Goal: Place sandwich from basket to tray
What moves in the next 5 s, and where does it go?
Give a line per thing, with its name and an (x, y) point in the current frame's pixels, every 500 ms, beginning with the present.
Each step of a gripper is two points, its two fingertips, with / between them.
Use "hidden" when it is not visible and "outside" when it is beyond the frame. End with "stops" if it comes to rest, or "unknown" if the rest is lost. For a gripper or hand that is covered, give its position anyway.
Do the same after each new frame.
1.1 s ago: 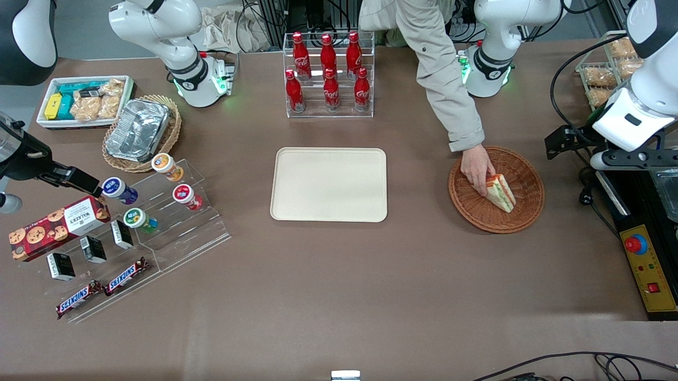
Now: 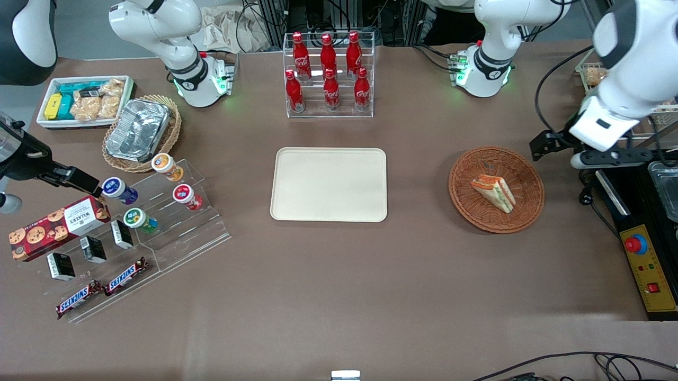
wrapped triangular sandwich: (495, 192) (495, 192) (495, 192) (495, 192) (499, 190) (505, 188) (513, 185) (535, 163) (541, 146) (481, 146) (428, 152)
gripper: (535, 158)/(573, 155) (513, 162)/(541, 151) (499, 183)/(519, 167) (489, 191)/(508, 174) (487, 196)/(505, 180) (493, 196)/(501, 188) (518, 185)/(521, 181) (552, 153)/(555, 151) (549, 143)/(553, 141) (480, 140)/(484, 138) (417, 141)/(421, 140)

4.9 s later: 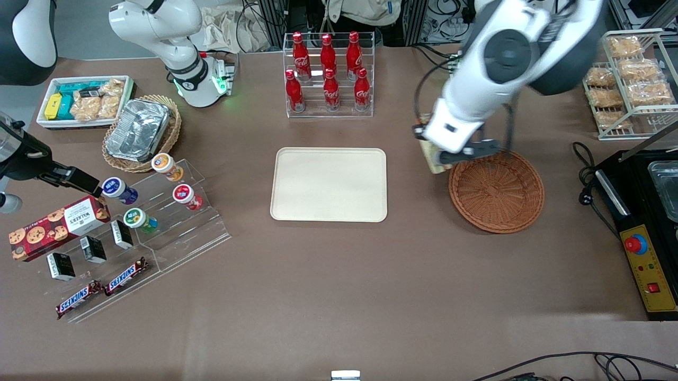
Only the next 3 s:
wrapped triangular sandwich: (434, 149) (404, 162) (376, 175) (365, 187) stops
gripper: (432, 139)/(436, 138) (394, 152)/(398, 152) (368, 164)/(372, 164) (361, 178)/(364, 178) (356, 181)/(368, 183) (364, 178)/(394, 181) (437, 168)/(474, 167)

